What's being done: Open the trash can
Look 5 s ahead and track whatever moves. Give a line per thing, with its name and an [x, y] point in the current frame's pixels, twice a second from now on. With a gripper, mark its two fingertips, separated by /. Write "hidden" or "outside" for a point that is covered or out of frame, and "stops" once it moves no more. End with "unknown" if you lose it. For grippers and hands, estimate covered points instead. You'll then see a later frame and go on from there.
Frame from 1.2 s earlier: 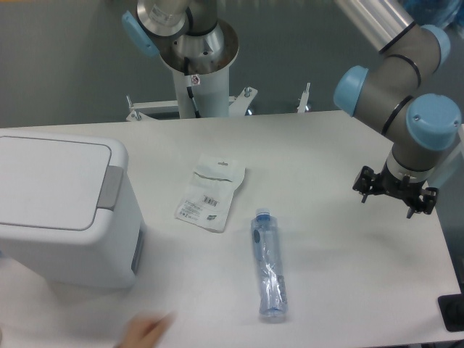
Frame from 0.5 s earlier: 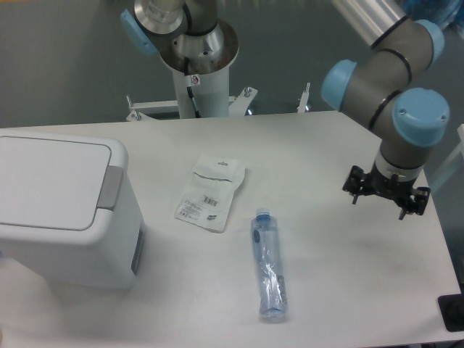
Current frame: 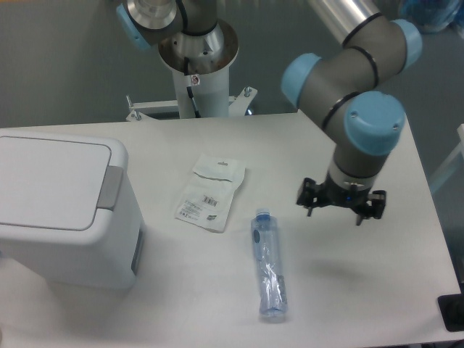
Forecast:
white trash can lid: [51, 183] [51, 183] [51, 183] [51, 183] [51, 183] [51, 183] [51, 183] [51, 183] [14, 156] [3, 149] [3, 149]
gripper: [353, 221]/[308, 213] [305, 219]/[258, 212] [273, 212]/[224, 208] [214, 200]/[160, 190] [182, 194]/[127, 184] [168, 194]/[115, 184] [169, 197]/[117, 187] [167, 198]/[116, 189] [166, 201]/[115, 192] [167, 202]/[115, 193] [191, 209]/[136, 200]

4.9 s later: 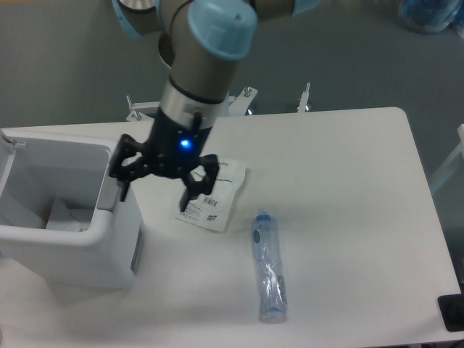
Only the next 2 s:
gripper: [176, 207]/[121, 196] [268, 204]/[216, 201] [360, 205]/[314, 207] [384, 206]/[339, 197] [385, 206]/[340, 196]

